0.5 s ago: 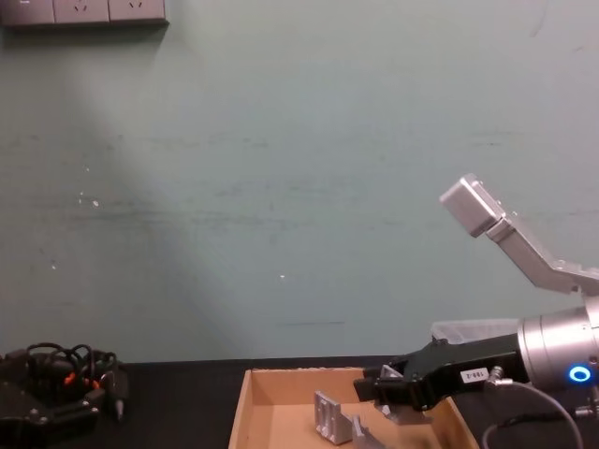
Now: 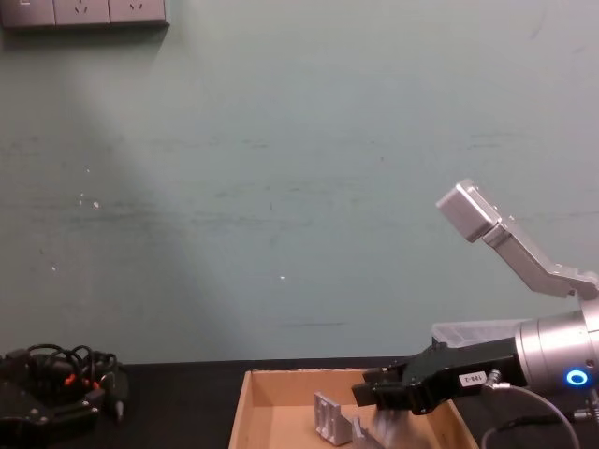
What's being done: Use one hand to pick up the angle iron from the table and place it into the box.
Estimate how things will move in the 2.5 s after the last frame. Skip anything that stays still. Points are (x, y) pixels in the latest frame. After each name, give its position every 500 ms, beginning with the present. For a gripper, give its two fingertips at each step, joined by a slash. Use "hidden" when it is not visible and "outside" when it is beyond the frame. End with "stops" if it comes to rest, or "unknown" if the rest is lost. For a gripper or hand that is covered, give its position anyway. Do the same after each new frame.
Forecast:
robot's right gripper: (359, 395)/(367, 384) (350, 404)/(372, 377) (353, 376)/(385, 338) (388, 381)/(428, 334) (418, 402)/(467, 362) (416, 401)/(465, 360)

